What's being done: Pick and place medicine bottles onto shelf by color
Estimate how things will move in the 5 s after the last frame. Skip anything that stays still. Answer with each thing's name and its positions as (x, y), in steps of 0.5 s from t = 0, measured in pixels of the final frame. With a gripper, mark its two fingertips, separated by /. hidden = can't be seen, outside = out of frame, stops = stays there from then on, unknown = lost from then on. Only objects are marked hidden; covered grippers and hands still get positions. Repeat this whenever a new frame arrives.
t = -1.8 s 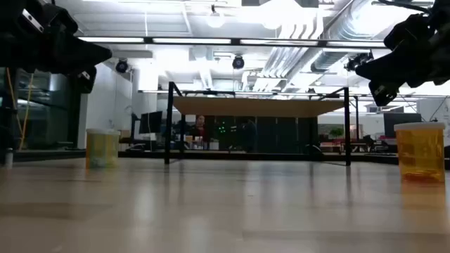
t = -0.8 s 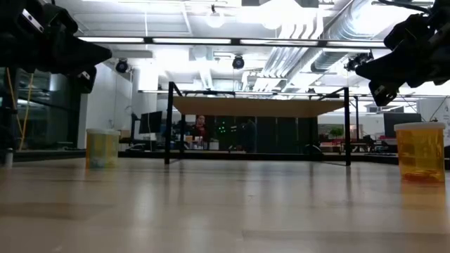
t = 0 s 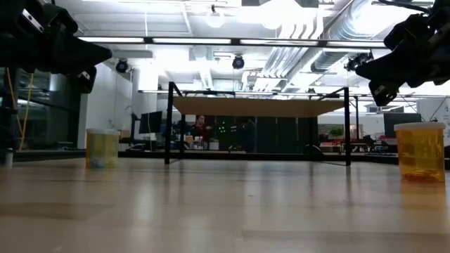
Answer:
orange medicine bottle: (420, 153) (420, 153) (420, 153) (420, 153) (420, 153) (420, 153) (420, 153) (420, 153) (420, 153) (418, 149) (415, 143)
robot's right gripper: (356, 73)/(356, 73) (356, 73)/(356, 73) (356, 73)/(356, 73) (355, 72)/(355, 72) (357, 6)/(357, 6) outside/(340, 1) outside/(357, 4) (435, 40)/(403, 69) (437, 111)/(398, 118) (443, 141)/(401, 138) (434, 140)/(406, 139)

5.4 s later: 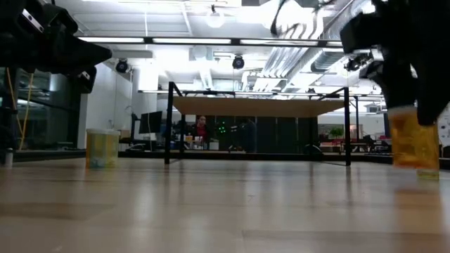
orange medicine bottle: (412, 138) (370, 113) (328, 88) (309, 85) (305, 97) stops
robot's left gripper: (109, 54)/(109, 54) (109, 54)/(109, 54) (109, 54)/(109, 54) (109, 54)/(109, 54) (109, 54)/(109, 54) (109, 54)/(109, 54) (109, 54)/(109, 54) (109, 54)/(109, 54) (111, 40)/(111, 40) outside outside
robot's right gripper: (422, 121)/(397, 124) (304, 19)/(304, 28) (305, 63)/(314, 65) (299, 86)/(308, 85) (300, 92)/(311, 91) (298, 92)/(311, 92) (295, 89)/(308, 89) (276, 38)/(285, 45) outside outside/(309, 24) outside/(293, 0)

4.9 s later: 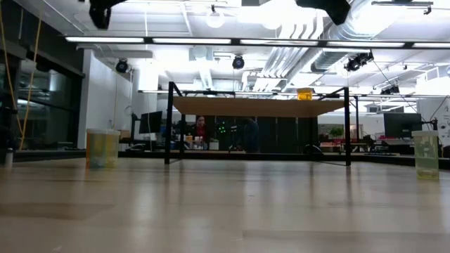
orange medicine bottle: (101, 148) (101, 148) (101, 148) (101, 148) (101, 148) (101, 148) (101, 148) (101, 148) (100, 148) (104, 124) (119, 65)
robot's left gripper: outside (131, 16)/outside (101, 88)/(99, 80) (85, 129)/(101, 121) (90, 129)/(111, 121) (84, 129)/(114, 122) (84, 136)/(115, 131) (84, 141)/(116, 137) (87, 143)/(113, 139) (92, 140)/(111, 137) (109, 83)/(121, 71)
robot's right gripper: outside/(297, 2) outside outside outside outside outside outside outside outside outside outside

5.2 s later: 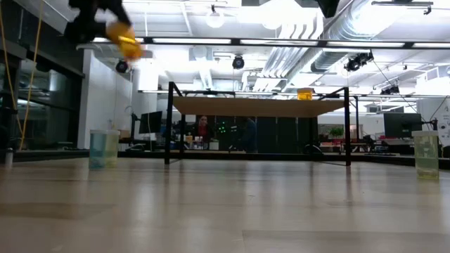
orange medicine bottle: (124, 41) (185, 19) (247, 25) (273, 77) (269, 82) (267, 85) (268, 85) (267, 86) (268, 87) (267, 88) (262, 89)
robot's left gripper: (123, 41)/(131, 25) (177, 8)/outside (246, 26)/(253, 16) (270, 73)/(278, 68) (265, 80)/(273, 75) (264, 81)/(272, 77) (265, 80)/(273, 76) (267, 79)/(275, 75) (269, 83)/(277, 80) (270, 83)/(280, 79) (271, 81)/(282, 77)
robot's right gripper: outside outside outside outside outside (296, 56)/(297, 57) (278, 77)/(278, 77) (275, 82)/(275, 82) stops

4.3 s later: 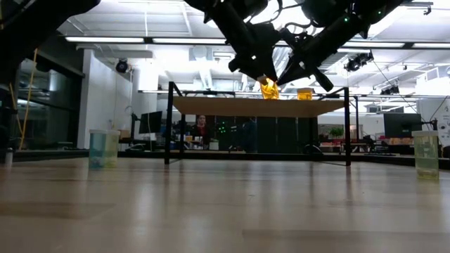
orange medicine bottle: (269, 88) (264, 89) (259, 90) (257, 90) (257, 90) (257, 90) (259, 91) (259, 91) (259, 90) (248, 57) (236, 21)
robot's left gripper: (269, 83)/(277, 80) (271, 81)/(282, 77) (269, 81)/(280, 76) (249, 63)/(259, 56) (249, 72)/(259, 62) (246, 77)/(257, 71) (250, 92)/(263, 86) (252, 90)/(263, 86) (253, 90)/(262, 86) (248, 70)/(256, 65) (230, 23)/(236, 11)
robot's right gripper: (276, 83)/(276, 83) (275, 82)/(275, 82) (276, 82)/(276, 82) (287, 64)/(287, 64) (291, 57)/(291, 57) (291, 57)/(291, 57) (292, 58)/(292, 58) (292, 58)/(292, 58) (291, 58)/(291, 58) (282, 37)/(282, 37) outside/(285, 10)

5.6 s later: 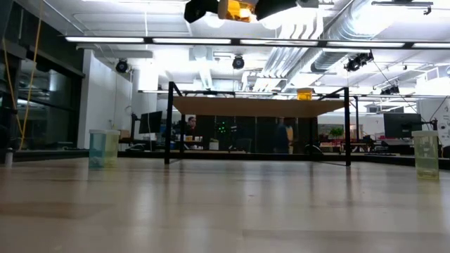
orange medicine bottle: (236, 10) (235, 11) (235, 12) (236, 13) (243, 18) (262, 32) (280, 46) (286, 42) (281, 23) (279, 14) (278, 14)
robot's left gripper: (228, 15)/(234, 0) (228, 17)/(234, 3) (228, 17)/(234, 3) (228, 18)/(234, 4) (222, 21)/(230, 5) outside outside (227, 5)/outside (254, 16)/(254, 16) (266, 13)/(266, 13) (267, 8)/(267, 8)
robot's right gripper: (257, 19)/(253, 14) (240, 15)/(236, 1) (238, 20)/(236, 8) (237, 17)/(236, 9) (248, 24)/(246, 17) (305, 36)/(308, 39) (293, 46)/(301, 53) (282, 39)/(289, 46) (279, 8)/(283, 20) (277, 5)/(280, 17) (276, 8)/(279, 21)

